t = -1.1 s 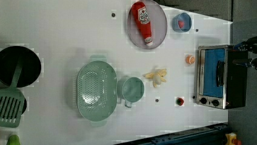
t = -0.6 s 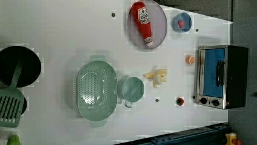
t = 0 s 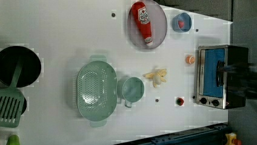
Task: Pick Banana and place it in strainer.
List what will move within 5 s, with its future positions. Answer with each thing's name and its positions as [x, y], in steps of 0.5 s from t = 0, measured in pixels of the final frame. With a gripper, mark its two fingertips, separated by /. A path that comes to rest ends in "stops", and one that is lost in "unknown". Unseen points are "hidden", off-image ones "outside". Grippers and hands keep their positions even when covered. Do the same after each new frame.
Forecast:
peeled yellow banana: [156, 77] [156, 77] [156, 77] [155, 77] [157, 79] [176, 83] [186, 91] [153, 102] [120, 113] [98, 104] [92, 88]
black robot gripper: [220, 69]/[229, 91] [169, 77]/[179, 90] [157, 68]/[166, 81] [152, 72]/[159, 80] [151, 75]/[158, 80] [170, 79]/[177, 85] [179, 87]/[186, 92] [146, 97]/[153, 103] [114, 107]/[121, 114] [100, 100]/[107, 114] [114, 85]/[124, 107]

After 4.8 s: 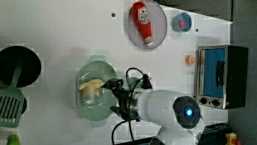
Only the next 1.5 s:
black robot gripper: [101, 87]/[110, 108] [135, 82]/[148, 105] [220, 70]/[229, 95] outside

